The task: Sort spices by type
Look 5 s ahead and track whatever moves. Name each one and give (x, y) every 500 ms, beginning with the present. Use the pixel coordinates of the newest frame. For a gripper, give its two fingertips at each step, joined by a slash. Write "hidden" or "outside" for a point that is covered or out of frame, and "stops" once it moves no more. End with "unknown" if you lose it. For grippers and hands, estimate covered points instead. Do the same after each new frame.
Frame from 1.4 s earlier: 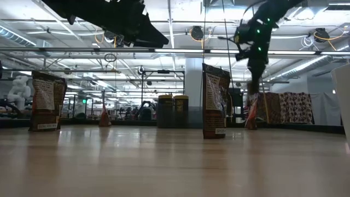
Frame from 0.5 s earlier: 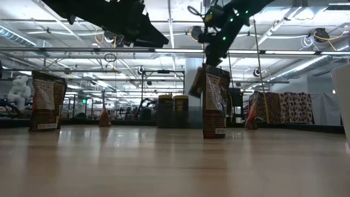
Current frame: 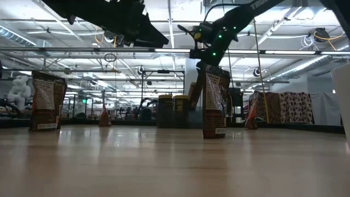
robot's left gripper: (163, 45)/(168, 42) (163, 47)/(167, 45) (163, 47)/(167, 45) (163, 47)/(167, 45) (163, 49)/(167, 46) (170, 31)/(172, 21) (184, 6)/outside (212, 38)/(219, 28) (215, 67)/(227, 61) (211, 87)/(223, 85) (213, 87)/(219, 86)
robot's right gripper: (196, 88)/(199, 87) (190, 97)/(192, 95) (184, 98)/(187, 97) (185, 97)/(187, 96) (202, 63)/(204, 65) (238, 42)/(240, 49) (258, 58)/(258, 66) (259, 84)/(259, 84) (257, 50)/(252, 58) (260, 47)/(254, 57) (260, 47)/(254, 57)

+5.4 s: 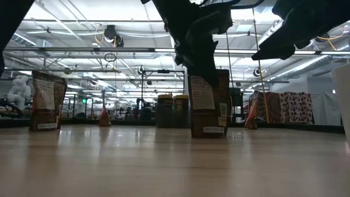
brown spice pouch with white label: (209, 103) (175, 25) hidden hidden hidden hidden hidden hidden hidden hidden hidden
robot's left gripper: (217, 86)/(217, 86) (184, 12)/(184, 12) outside outside outside outside outside outside outside (50, 43)/(55, 39) (55, 54)/(59, 53)
robot's right gripper: (260, 47)/(254, 57) (260, 46)/(253, 56) (257, 36)/(250, 47) (258, 32)/(250, 48) (252, 16)/(246, 35) (253, 18)/(246, 36) (254, 20)/(247, 39) (254, 21)/(247, 38) (255, 24)/(248, 41) stops

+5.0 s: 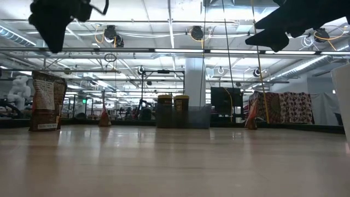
brown spice pouch with white label: (48, 102) (48, 102) (47, 102) (46, 102) (49, 91) (33, 59) (2, 28) hidden hidden hidden hidden
robot's left gripper: (55, 54)/(59, 53) (45, 73)/(49, 72) (44, 90)/(48, 88) (49, 94)/(51, 92) (49, 92)/(49, 92) (52, 44)/(52, 44) outside outside outside outside outside
robot's right gripper: (256, 26)/(247, 40) (257, 29)/(248, 43) (257, 29)/(248, 43) (257, 29)/(248, 43) (257, 29)/(248, 43) (258, 31)/(249, 45) (259, 34)/(251, 48) stops

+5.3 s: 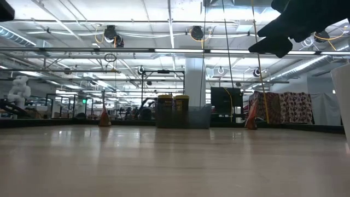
orange-red spice pouch: (104, 111) (104, 111) (104, 111) (104, 111) (104, 111) (104, 111) (104, 111) (105, 109) (110, 98) (84, 64) (36, 16)
robot's left gripper: outside outside (76, 39)/(76, 31) (112, 58)/(109, 60) (110, 63)/(106, 66) (105, 84)/(100, 86) (104, 95)/(99, 96) (101, 100)/(99, 101) (107, 91)/(107, 91) (81, 58)/(81, 58) (31, 9)/(31, 9)
robot's right gripper: (259, 34)/(251, 49) (259, 34)/(251, 49) (259, 34)/(251, 48) (259, 35)/(251, 49) (260, 37)/(250, 48) (261, 38)/(251, 50) (261, 39)/(251, 50) (262, 41)/(252, 51) (261, 40)/(252, 51) (259, 35)/(250, 46) (258, 33)/(250, 47)

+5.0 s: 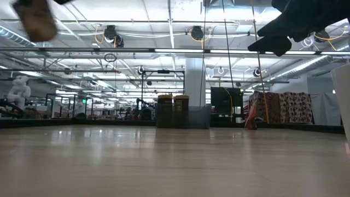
robot's left gripper: (31, 9)/(31, 9) outside outside outside outside outside outside outside outside outside outside

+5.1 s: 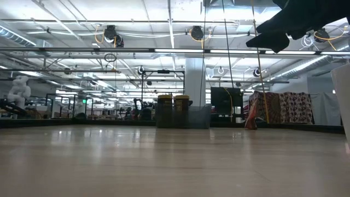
orange-red spice pouch: (252, 112) (252, 112) (252, 112) (252, 112) (253, 112) (254, 112) (250, 97) (235, 64) (208, 54) (198, 57) (192, 53)
robot's left gripper: outside outside outside outside outside outside outside outside (156, 7)/(155, 4) (183, 22)/(184, 19) (188, 25)/(189, 23)
robot's right gripper: (257, 30)/(248, 43) (249, 14)/(244, 28) (257, 44)/(267, 47) (247, 87)/(258, 87) (247, 109)/(258, 108) (252, 112)/(255, 112) (251, 97)/(251, 97) (236, 61)/(236, 61) (212, 55)/(212, 55) (202, 58)/(202, 58) (197, 54)/(197, 54)

